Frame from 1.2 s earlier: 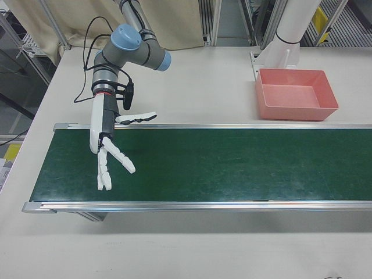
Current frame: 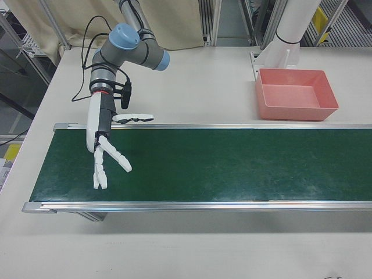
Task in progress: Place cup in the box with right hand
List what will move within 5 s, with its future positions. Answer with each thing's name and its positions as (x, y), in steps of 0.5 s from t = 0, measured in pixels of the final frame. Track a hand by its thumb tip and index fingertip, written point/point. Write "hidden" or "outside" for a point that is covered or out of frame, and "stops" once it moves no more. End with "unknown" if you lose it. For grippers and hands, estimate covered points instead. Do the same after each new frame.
blue plastic cup: hidden hidden hidden (371, 159) (355, 159) (321, 158) (287, 156) (251, 156) (211, 156) (176, 155) (152, 153)
white robot hand: (153, 117)/(130, 170) (152, 118)/(129, 171) (151, 119)/(128, 172) (145, 133)/(125, 176) (144, 137)/(125, 178) (147, 132)/(128, 178) (150, 127)/(131, 177) (156, 126)/(139, 178) (165, 130)/(152, 179) (170, 134)/(161, 178) (165, 141)/(159, 169)

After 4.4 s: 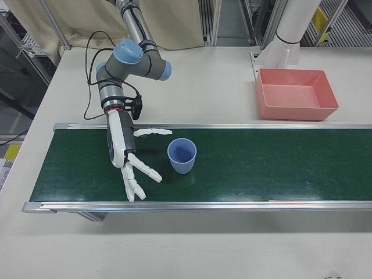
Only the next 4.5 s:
blue plastic cup: (182, 156) (158, 154) (178, 132) (242, 90) (263, 82) (268, 84) (274, 87) (272, 89) (269, 90) (267, 91)
white robot hand: (171, 133)/(161, 180) (166, 139)/(159, 171) (189, 119)/(194, 144) (240, 72)/(267, 100) (267, 47)/(301, 77) (287, 30)/(322, 61) (306, 13)/(343, 44) (253, 60)/(284, 85) (200, 108)/(224, 126) (174, 132)/(195, 146)

